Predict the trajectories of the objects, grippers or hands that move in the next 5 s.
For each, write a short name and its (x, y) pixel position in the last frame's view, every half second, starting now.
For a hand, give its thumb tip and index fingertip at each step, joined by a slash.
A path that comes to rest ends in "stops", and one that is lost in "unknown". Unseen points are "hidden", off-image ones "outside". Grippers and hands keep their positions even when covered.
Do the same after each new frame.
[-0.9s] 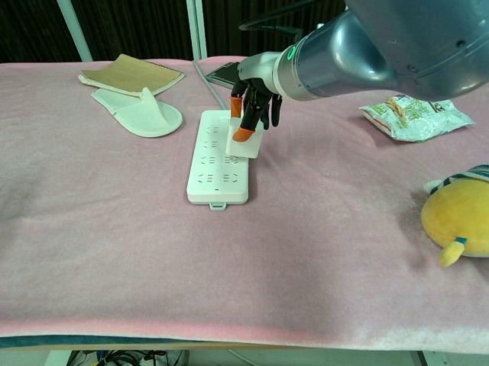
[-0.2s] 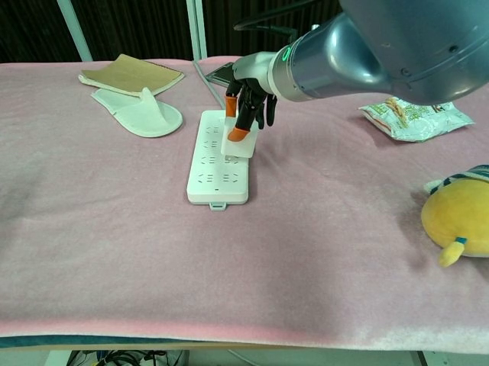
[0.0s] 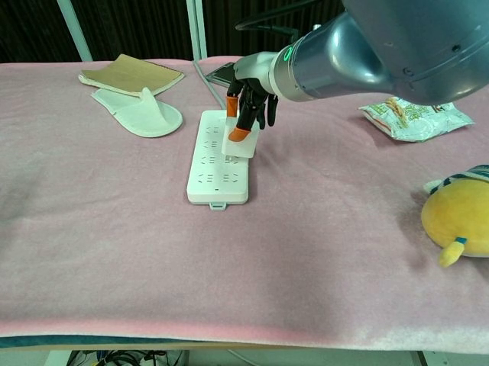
white USB charger: (241, 137) (241, 140) (240, 142) (234, 143) (233, 143) (235, 146) (229, 146) (237, 148) stops
robot hand: (232, 138)/(231, 123) (233, 141)/(232, 126) (231, 143)/(230, 128) (226, 147)/(223, 129) (225, 149)/(222, 131) (228, 155)/(223, 136) (222, 160)/(219, 140) (228, 162)/(225, 143) (230, 164)/(226, 144) (226, 165)/(222, 145) (226, 166)/(222, 146)

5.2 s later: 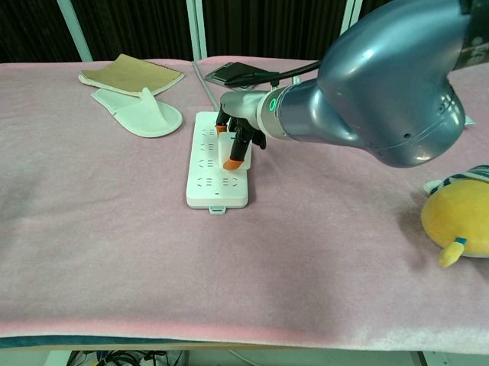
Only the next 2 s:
white USB charger: (235, 150) (235, 149) (242, 139) stops
white power strip: (218, 160) (216, 160) (225, 153) stops
robot hand: (226, 166)/(222, 146) (225, 164)/(222, 144) (239, 144)/(233, 124) (276, 123)/(260, 101) (383, 72)/(361, 34)

